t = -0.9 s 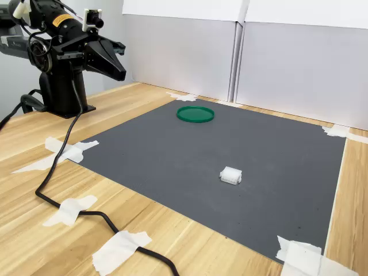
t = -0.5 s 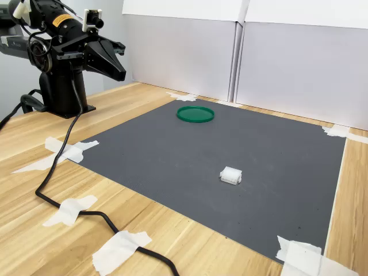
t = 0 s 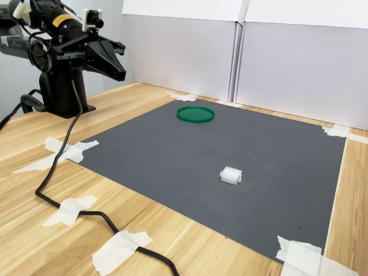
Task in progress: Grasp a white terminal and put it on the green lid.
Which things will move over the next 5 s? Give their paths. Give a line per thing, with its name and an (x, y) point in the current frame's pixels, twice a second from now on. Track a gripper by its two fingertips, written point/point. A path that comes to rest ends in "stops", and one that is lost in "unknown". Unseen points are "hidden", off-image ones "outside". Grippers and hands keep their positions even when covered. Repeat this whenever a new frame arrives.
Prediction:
black robot gripper: (121, 78)/(124, 75) (121, 78)/(124, 75) (119, 80)/(121, 78) (125, 17)/(127, 15) (132, 25)/(134, 23) (177, 67)/(182, 63) (204, 111)/(208, 106) (215, 134)/(222, 123) (219, 144)/(232, 123) (214, 159)/(228, 135) (225, 191)/(236, 166)

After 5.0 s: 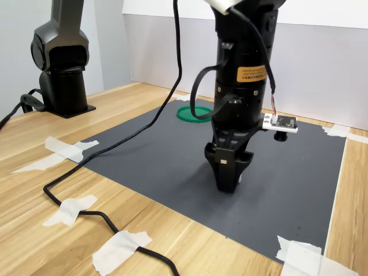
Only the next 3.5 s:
white terminal block: (231, 175) (231, 176) hidden hidden (195, 98) (193, 105) (186, 109) (185, 110)
black robot gripper: (225, 191)/(236, 166) (228, 186)/(233, 174) (215, 142)/(218, 134) (202, 98)/(203, 94) (198, 100)/(195, 97) (195, 109)/(191, 105) (199, 100)/(191, 93) (188, 34)/(181, 32)

